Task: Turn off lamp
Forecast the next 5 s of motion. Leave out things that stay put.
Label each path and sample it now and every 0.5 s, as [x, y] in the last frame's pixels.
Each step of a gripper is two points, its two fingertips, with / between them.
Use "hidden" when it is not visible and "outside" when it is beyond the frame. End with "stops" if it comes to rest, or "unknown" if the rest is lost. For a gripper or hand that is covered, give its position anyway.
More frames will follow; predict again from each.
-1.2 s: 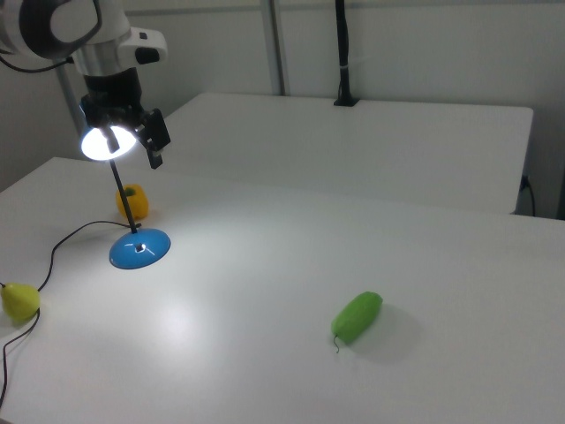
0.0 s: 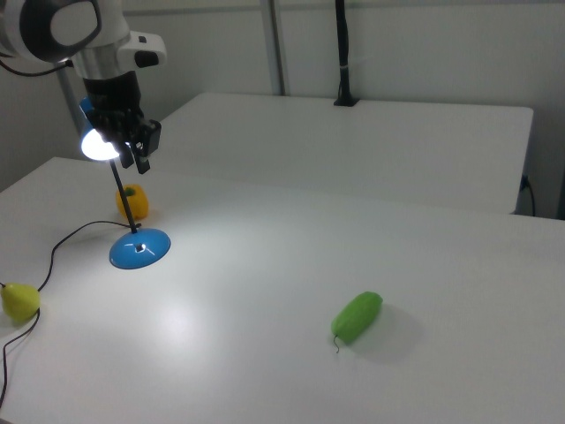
gripper: [147, 171]/[129, 165] [128, 176]/[128, 176] [101, 215]/[101, 215] [120, 234]/[120, 233] [128, 241]/[127, 241] [134, 244]/[134, 244] [124, 238]/[124, 238] [130, 237]/[129, 237] [135, 241]/[135, 241] stops

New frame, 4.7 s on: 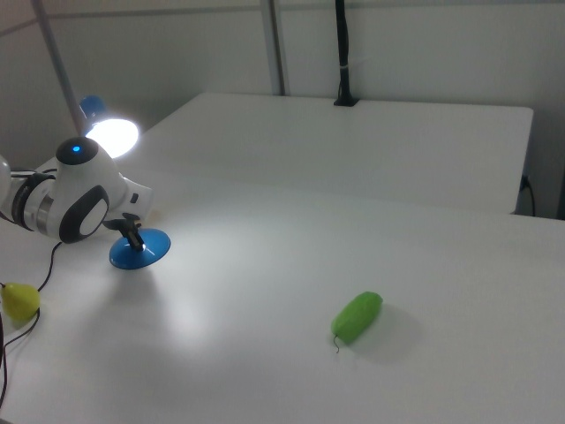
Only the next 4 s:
gripper: [138, 242]/[138, 242] [138, 243]/[138, 243] [139, 245]/[139, 245] [140, 246]/[140, 246] [143, 253]/[143, 253] [145, 268]/[145, 268] [140, 272]/[135, 267] [160, 250]/[136, 233] [155, 195]/[129, 176]

